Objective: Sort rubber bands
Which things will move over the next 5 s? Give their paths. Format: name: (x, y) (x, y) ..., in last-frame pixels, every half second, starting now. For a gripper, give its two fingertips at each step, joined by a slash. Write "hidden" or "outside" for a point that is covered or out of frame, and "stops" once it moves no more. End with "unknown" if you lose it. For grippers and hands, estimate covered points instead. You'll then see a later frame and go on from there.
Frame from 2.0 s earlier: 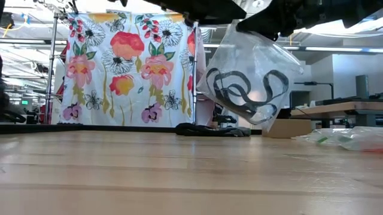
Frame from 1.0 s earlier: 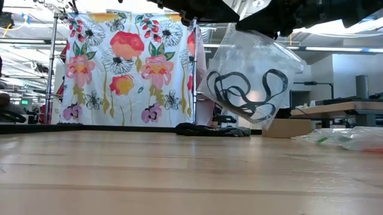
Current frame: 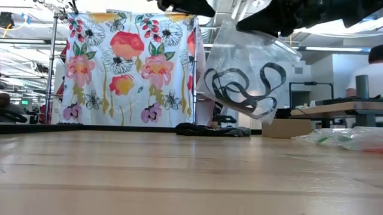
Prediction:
clear plastic bag with black rubber bands: (248, 72) (247, 71) (247, 71) (247, 71) (245, 70) (228, 60) (202, 44) (195, 39) (208, 49) (224, 62) (223, 61)
robot's left gripper: (214, 14)/(214, 14) (217, 14)/(218, 13) (224, 17)/(232, 13) (227, 18)/(236, 13) (231, 16)/(231, 16) (217, 6)/(217, 6) outside outside outside (209, 4)/(209, 4) (210, 3)/(210, 3)
robot's right gripper: (238, 26)/(237, 27) (238, 25)/(237, 26) (238, 25)/(237, 26) (238, 25)/(237, 26) (238, 25)/(237, 26) (238, 24)/(237, 25) (238, 25)/(237, 26) (238, 23)/(237, 25) (239, 15)/(234, 24) (241, 19)/(235, 30) (238, 25)/(238, 26)

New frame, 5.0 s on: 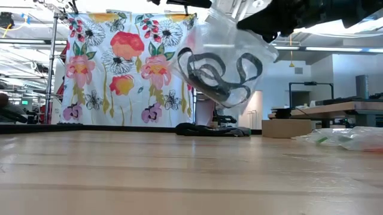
clear plastic bag with black rubber bands: (223, 61) (247, 69) hidden hidden hidden hidden hidden hidden hidden hidden hidden
robot's left gripper: (210, 3)/(210, 3) (211, 12)/(213, 10) (208, 12)/(213, 9) (195, 34)/(199, 30) (206, 12)/(208, 5) (205, 14)/(208, 6) (205, 10)/(207, 2) outside outside outside (106, 14)/(96, 5)
robot's right gripper: (238, 25)/(238, 26) (249, 31)/(249, 31) outside outside outside outside outside outside (382, 6)/(361, 27) (290, 10)/(285, 20) (315, 27)/(308, 36)

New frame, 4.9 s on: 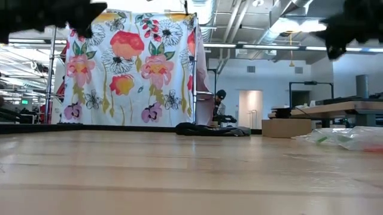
robot's left gripper: (109, 3)/outside (103, 18)/(94, 10) (98, 33)/(90, 27) (99, 49)/(91, 44) stops
robot's right gripper: (320, 15)/(312, 26) (307, 40)/(301, 48) (306, 42)/(301, 50) (302, 52)/(298, 59) stops

